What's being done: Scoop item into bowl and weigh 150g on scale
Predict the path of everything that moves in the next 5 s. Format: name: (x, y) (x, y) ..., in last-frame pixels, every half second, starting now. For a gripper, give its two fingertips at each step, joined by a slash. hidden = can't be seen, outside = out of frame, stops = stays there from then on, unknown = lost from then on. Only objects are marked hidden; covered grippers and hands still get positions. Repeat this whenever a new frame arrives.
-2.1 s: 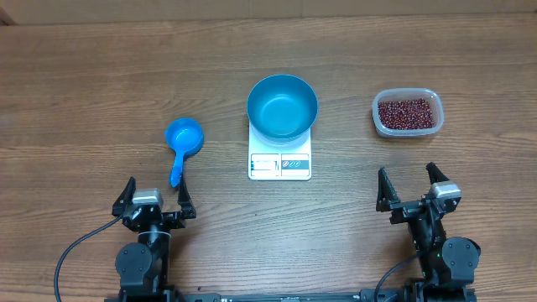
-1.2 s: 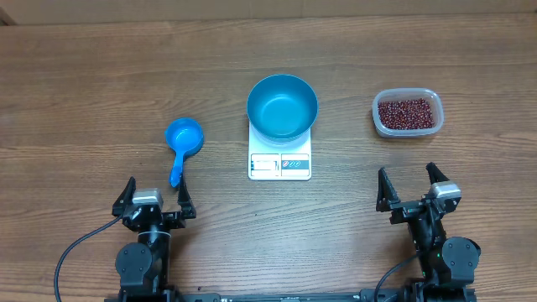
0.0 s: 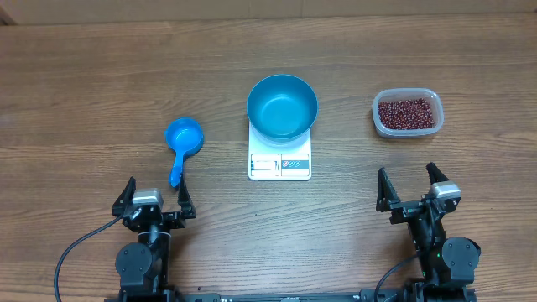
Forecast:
robot's left gripper: (136, 178)/(182, 175) (136, 178)/(182, 175) (136, 179)/(182, 176) (129, 176)/(177, 173) (125, 159)/(174, 157) (125, 144)/(175, 143) (136, 133)/(182, 132) (141, 130)/(186, 128) stops

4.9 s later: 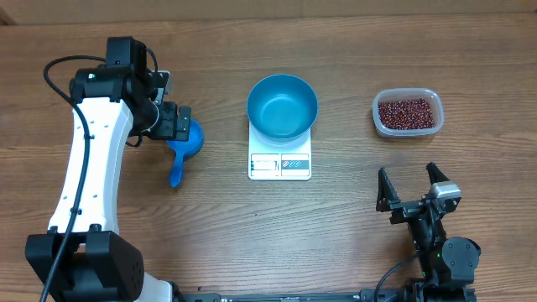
robot's left gripper: (144, 131)/(187, 132) (144, 131)/(187, 132) (144, 127)/(187, 128) (145, 126)/(185, 127) (144, 124)/(187, 125) (148, 121)/(190, 123) (158, 125)/(196, 126) (158, 125)/(196, 127) (152, 122)/(190, 125) (146, 120)/(184, 124) (148, 127)/(185, 132)

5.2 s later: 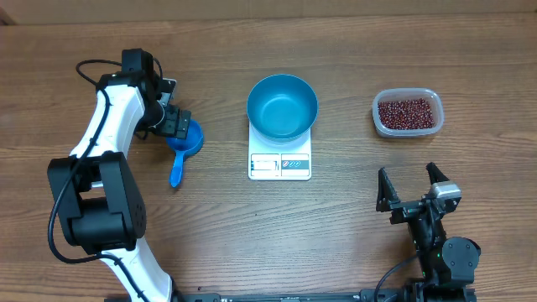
blue measuring scoop: (183, 145) (183, 145) (183, 145) (182, 146) (181, 140) (177, 107) (183, 88) (212, 85) (244, 79) (249, 72) (252, 66)
robot's left gripper: (148, 128)/(186, 132) (151, 134)/(187, 138) (153, 136)/(189, 140) (165, 137)/(176, 138) (171, 137)/(171, 137) (162, 98)/(162, 98) (160, 96)/(161, 96) (201, 93)/(201, 93) (226, 80)/(226, 80) (232, 76)/(232, 76) (232, 76)/(232, 76)
robot's right gripper: (383, 170)/(428, 164) (383, 170)/(428, 164) (383, 170)/(428, 164) (383, 170)/(428, 164) (383, 170)/(428, 164) (383, 170)/(428, 164) (390, 168)/(435, 165) (392, 167)/(438, 165) (397, 165)/(438, 166) (392, 127)/(432, 129) (350, 95)/(361, 90)

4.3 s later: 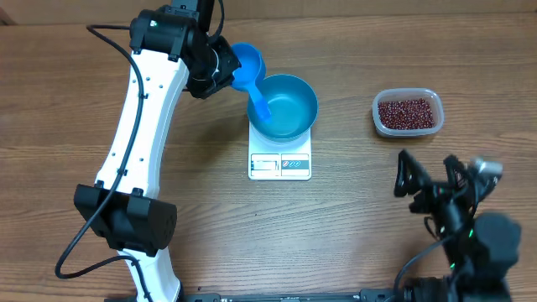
blue measuring scoop: (248, 74) (251, 68) (253, 63) (274, 65) (287, 71) (293, 75) (296, 78) (310, 82) (330, 81) (335, 80) hidden
robot's left gripper: (230, 81)/(230, 80) (232, 76)/(232, 76) (233, 76)/(233, 76) (258, 85)/(258, 84) (274, 92)/(275, 92) (274, 92)/(274, 91) (267, 106)/(289, 65) (258, 94)/(291, 59) (220, 82)/(262, 61) (204, 79)/(249, 62) (199, 77)/(245, 65)
robot's right gripper: (404, 151)/(446, 156) (355, 102)/(378, 89) (347, 84)/(353, 93) (304, 81)/(317, 94) (308, 84)/(313, 88) (311, 87)/(311, 87) (312, 89)/(312, 89) (328, 87)/(328, 87) (341, 94)/(341, 94) (355, 86)/(355, 86) (420, 97)/(420, 97)

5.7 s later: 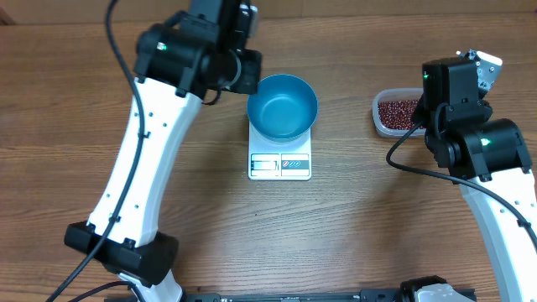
teal bowl: (282, 107) (283, 112) (284, 117) (284, 122) (285, 130) (286, 135) stops
robot's left gripper: (250, 75)/(250, 75) (289, 105)/(289, 105) (294, 128)/(294, 128) (292, 146)/(292, 146) (293, 136)/(293, 136) (290, 128)/(290, 128) (278, 110)/(279, 110) (279, 113)/(279, 113) (278, 116)/(278, 116) (279, 115)/(279, 115) (281, 112)/(281, 112)
robot's right gripper: (451, 102)/(451, 102) (452, 100)/(452, 100) (452, 93)/(452, 93) (456, 87)/(456, 87) (456, 87)/(456, 87) (453, 87)/(453, 87) (453, 87)/(453, 87) stops

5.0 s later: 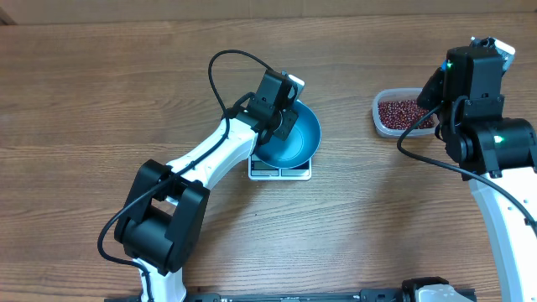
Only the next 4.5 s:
teal bowl: (286, 135) (283, 122) (281, 121) (280, 119) (279, 117) stops
robot's left gripper: (281, 112)/(281, 112) (273, 101)/(273, 101) (273, 96)/(274, 96) (268, 93)/(268, 93) (268, 91)/(269, 91) (269, 89)/(269, 89) (270, 85)/(270, 85) (271, 88)/(271, 88) (272, 81)/(272, 81) (277, 109)/(277, 109)

